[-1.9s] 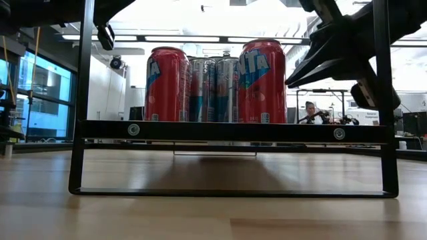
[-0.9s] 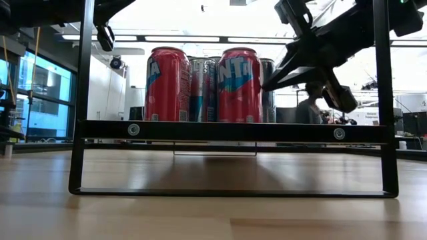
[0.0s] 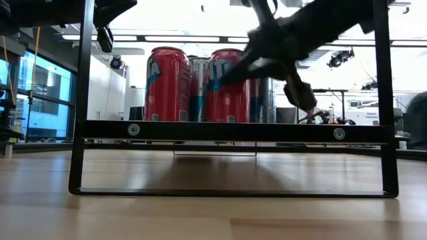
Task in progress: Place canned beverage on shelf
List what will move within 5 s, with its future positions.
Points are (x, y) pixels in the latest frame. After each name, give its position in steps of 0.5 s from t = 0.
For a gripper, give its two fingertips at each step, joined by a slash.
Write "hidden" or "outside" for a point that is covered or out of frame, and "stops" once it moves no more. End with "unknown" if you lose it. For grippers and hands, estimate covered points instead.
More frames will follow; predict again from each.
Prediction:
red Fanta can: (228, 92) (228, 92) (228, 92) (228, 92) (224, 92) (221, 91) (214, 91) (206, 91) stops
robot's left gripper: (139, 1)/(139, 1) (138, 0)/(138, 0) (138, 0)/(138, 0) (138, 0)/(138, 0) (138, 0)/(138, 0) (138, 0)/(138, 0) (138, 0)/(138, 0) (139, 1)/(139, 1) outside (116, 57)/(116, 57) (128, 81)/(128, 81)
robot's right gripper: (222, 84)/(222, 84) (259, 59)/(259, 59) (254, 77)/(254, 77) (251, 84)/(251, 84) (248, 83)/(248, 83) (245, 79)/(245, 79) (236, 78)/(236, 78) (232, 78)/(232, 78) (262, 34)/(262, 34) (286, 19)/(286, 19) (287, 22)/(287, 22)

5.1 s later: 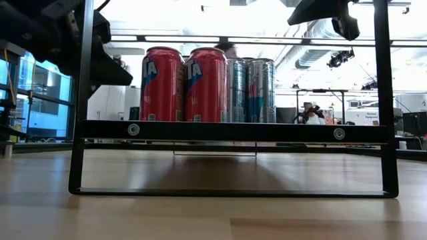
red Fanta can: (206, 91) (206, 91) (211, 91) (218, 92) (225, 92) stops
red Fanta can: (162, 91) (163, 91) (167, 91) (175, 91) (181, 91) stops
robot's left gripper: (132, 83)/(132, 83) (141, 86)/(141, 86) (145, 93)/(145, 93) (154, 92)/(154, 92) (158, 94)/(158, 94) (143, 13)/(143, 13) outside outside outside stops
robot's right gripper: (287, 23)/(287, 23) (287, 23)/(287, 23) (287, 23)/(287, 23) (287, 23)/(287, 23) (288, 24)/(288, 24) (291, 16)/(291, 16) outside outside outside outside outside

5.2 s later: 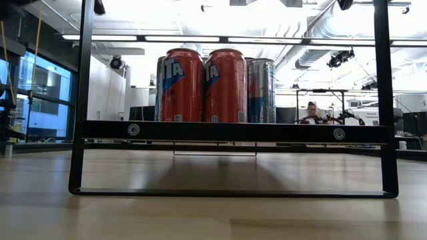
robot's left gripper: outside outside outside (109, 29)/(109, 29) (110, 58)/(110, 58) (111, 63)/(111, 63) (110, 52)/(110, 52) stops
robot's right gripper: outside outside outside outside outside outside outside outside outside outside (335, 10)/(335, 10)

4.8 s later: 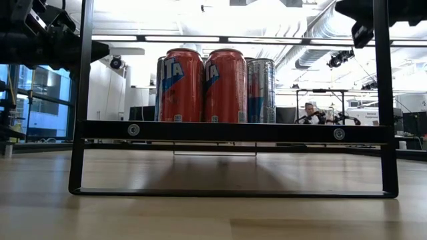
robot's right gripper: (334, 7)/(334, 7) (336, 29)/(336, 29) (336, 50)/(336, 50) (335, 62)/(335, 62) (334, 75)/(334, 75) stops

